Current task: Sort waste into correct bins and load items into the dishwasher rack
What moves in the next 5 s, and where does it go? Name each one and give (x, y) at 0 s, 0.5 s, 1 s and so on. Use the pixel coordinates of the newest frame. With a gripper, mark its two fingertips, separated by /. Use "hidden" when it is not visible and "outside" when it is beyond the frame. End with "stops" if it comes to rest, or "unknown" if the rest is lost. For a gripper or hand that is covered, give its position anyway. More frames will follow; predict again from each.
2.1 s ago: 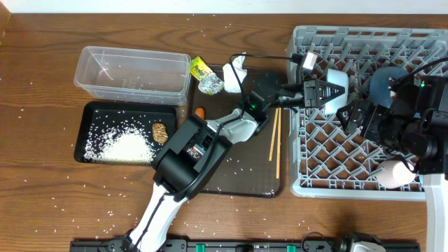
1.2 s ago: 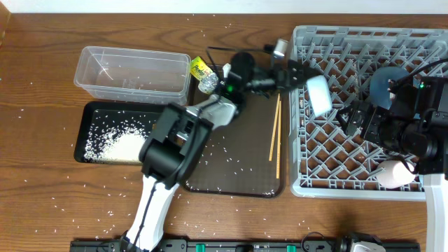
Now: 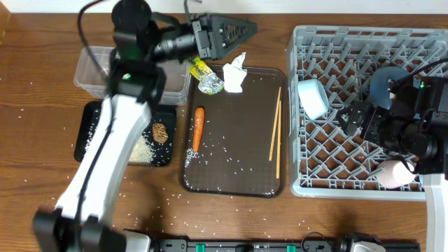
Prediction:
orange carrot: (198, 130) (198, 130) (198, 130) (196, 131) (185, 136) (174, 141) (145, 134) (148, 149) stops
robot's left gripper: (241, 27)/(253, 28) (185, 112)/(221, 113) (187, 130)/(213, 133) (197, 128)/(212, 130) (203, 129)/(207, 129) (167, 138)/(171, 137) (137, 135)/(141, 130) (140, 111)/(160, 98) (212, 57)/(230, 64) (231, 71)/(251, 81) (235, 88)/(236, 88)

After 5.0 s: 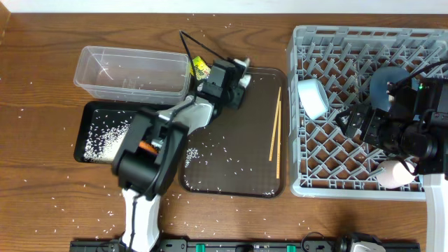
crumpled white napkin: (237, 76) hidden hidden (138, 151) (138, 151) (138, 151) hidden hidden (138, 151) stops
yellow foil wrapper: (206, 76) (206, 77) (206, 78) (206, 78) (205, 77) (210, 83) hidden hidden (125, 127) stops
robot's left gripper: (235, 88)/(236, 88) (177, 123)/(177, 123) (142, 132)/(163, 122) (205, 83)/(229, 90) (205, 88)/(224, 97) (217, 104)/(218, 104) (214, 111)/(215, 112) (135, 134)/(150, 126) (127, 120)/(153, 108) (108, 130)/(151, 129) (119, 135)/(160, 140)
robot's right gripper: (339, 117)/(374, 131) (338, 119)/(373, 133) (338, 120)/(373, 133) (338, 119)/(373, 133) (338, 120)/(373, 134) (338, 120)/(373, 134) (338, 120)/(373, 134) (338, 121)/(373, 135) (338, 122)/(373, 136) (300, 122)/(332, 123) (267, 119)/(293, 122)

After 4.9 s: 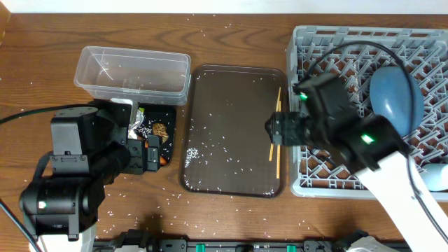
wooden chopstick: (275, 124) (275, 124) (270, 123) (260, 127) (235, 143) (206, 146) (206, 146) (215, 146) (238, 142) (283, 112) (344, 104)
wooden chopstick: (279, 139) (279, 139) (279, 139) (278, 139) (272, 140) (260, 139) stops
robot's right gripper: (268, 124)/(298, 125) (258, 127)/(274, 130) (263, 134)/(266, 135) (264, 128)/(264, 128) (341, 104)/(341, 104) (252, 118)/(271, 114) (201, 140)/(215, 137) (217, 147)/(219, 147) (240, 146)/(240, 146) (285, 109)/(285, 109) (352, 103)/(352, 103)

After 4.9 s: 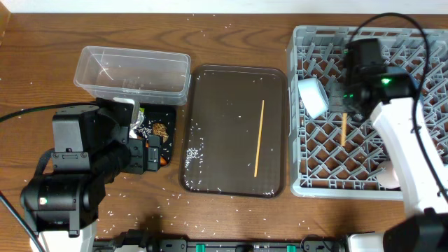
wooden chopstick: (346, 99) (340, 116) hidden (333, 122) stops
wooden chopstick: (260, 139) (260, 139) (260, 139) (260, 139) (263, 128) (312, 90) (355, 94) (341, 108) stops
robot's right gripper: (347, 100)/(347, 100) (340, 110)/(357, 110) (258, 118)/(275, 115) (252, 145)/(263, 146) (259, 146)/(259, 146) (330, 88)/(330, 88) (353, 103)/(354, 103) (335, 98)/(353, 100) (309, 122)/(347, 113) (341, 153)/(391, 134) (319, 163)/(360, 147)

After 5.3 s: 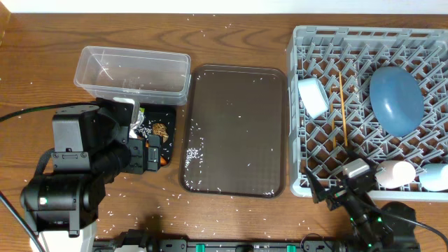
robot's left gripper: (120, 134)/(161, 140) (120, 134)/(161, 140) (120, 134)/(161, 140) (120, 134)/(161, 140) (120, 134)/(161, 140) (116, 121)/(159, 128) (117, 119)/(162, 133) (126, 136)/(168, 148) (128, 140)/(169, 152) (138, 137)/(175, 148) (138, 138)/(175, 148)
robot's right gripper: (305, 167)/(341, 149) (298, 161)/(332, 141) stops

